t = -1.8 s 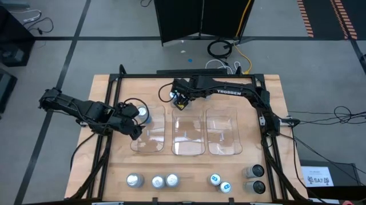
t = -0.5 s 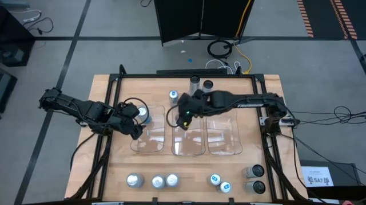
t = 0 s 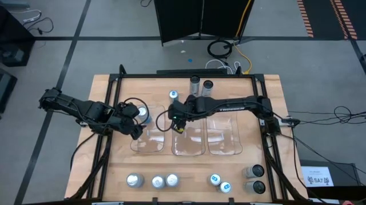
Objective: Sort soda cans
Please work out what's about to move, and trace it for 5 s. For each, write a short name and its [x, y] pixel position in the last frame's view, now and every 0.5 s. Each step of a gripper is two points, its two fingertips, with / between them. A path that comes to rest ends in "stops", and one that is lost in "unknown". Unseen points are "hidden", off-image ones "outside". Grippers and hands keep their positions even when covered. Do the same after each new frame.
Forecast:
robot's right gripper: [178, 118]/[182, 110] [177, 118]/[182, 110] [177, 119]/[182, 111] [177, 120]/[182, 110] [177, 112]/[183, 102] [170, 104]/[178, 95] [170, 100]/[178, 91] [167, 96]/[176, 88] [166, 90]/[176, 83] [168, 92]/[178, 86] [169, 95]/[179, 89]

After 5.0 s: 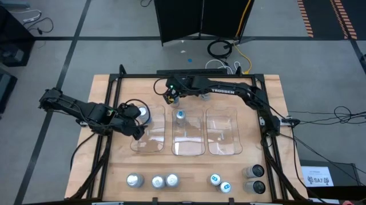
slim silver can with blue tab: [174, 99] [174, 99] [175, 99] hidden hidden hidden [210, 115] [196, 119] [194, 118] stops
robot's right gripper: [169, 95]/[179, 89] [169, 96]/[178, 90] [172, 96]/[178, 92] [186, 100]/[193, 93] [200, 114]/[207, 107] [215, 118]/[223, 112] [199, 115]/[205, 107] [192, 119]/[197, 112] [189, 118]/[194, 111] stops

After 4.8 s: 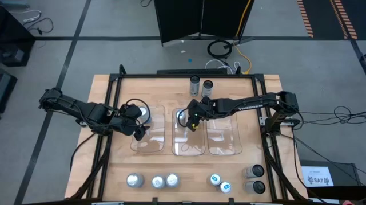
tall silver can with black top: [194, 86] [194, 86] [194, 86] [194, 86] [194, 86] [194, 86] [194, 86] [194, 86] [196, 85] [208, 80] [224, 86]
robot's right gripper: [189, 117]/[194, 110] [189, 117]/[195, 109] [193, 102]/[201, 94] [192, 87]/[201, 80] [193, 78]/[203, 72] [191, 79]/[200, 74] [192, 80]/[201, 75] [192, 84]/[200, 79] [192, 83]/[199, 78] [197, 73]/[204, 68] [225, 81]/[234, 75]

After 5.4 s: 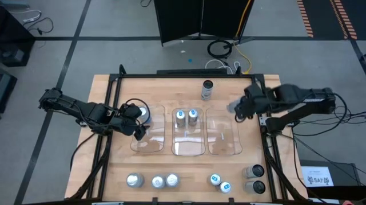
tall silver can with black top: [237, 106] [233, 119] [229, 118] [227, 117] stops
robot's right gripper: [238, 105]/[246, 100] [232, 117]/[240, 112] [225, 116]/[232, 110] [225, 116]/[232, 111] [223, 117]/[232, 111] [223, 118]/[233, 110] [218, 105]/[228, 98] [210, 93]/[221, 88] [206, 90]/[216, 84] [204, 87]/[214, 81] [202, 87]/[212, 81]

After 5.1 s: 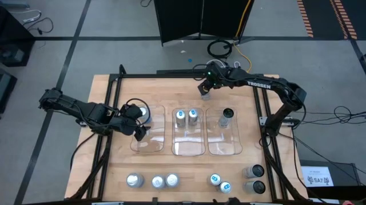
tall silver can with black top: [206, 90] [211, 93] [214, 94] [216, 105] [216, 115] [217, 116] [214, 116] stops
robot's right gripper: [202, 87]/[211, 81] [207, 89]/[214, 85] [213, 88]/[220, 84] [215, 103]/[220, 98] [213, 113]/[219, 107] [214, 114]/[220, 107] [211, 113]/[218, 107] [210, 114]/[217, 108] [210, 115]/[218, 108] [210, 111]/[219, 103] [213, 120]/[221, 112]

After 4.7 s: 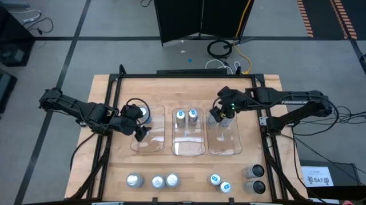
robot's left gripper: [144, 116]/[152, 128] [144, 117]/[152, 129] [144, 117]/[152, 129] [144, 127]/[150, 139] [139, 147]/[143, 159] [130, 169]/[138, 176] [127, 172]/[139, 178] [131, 173]/[141, 181] [130, 174]/[141, 182] [127, 176]/[138, 184] [126, 178]/[136, 185]
robot's right gripper: [209, 111]/[218, 104] [214, 126]/[222, 117] [222, 144]/[228, 133] [217, 148]/[222, 137] stops

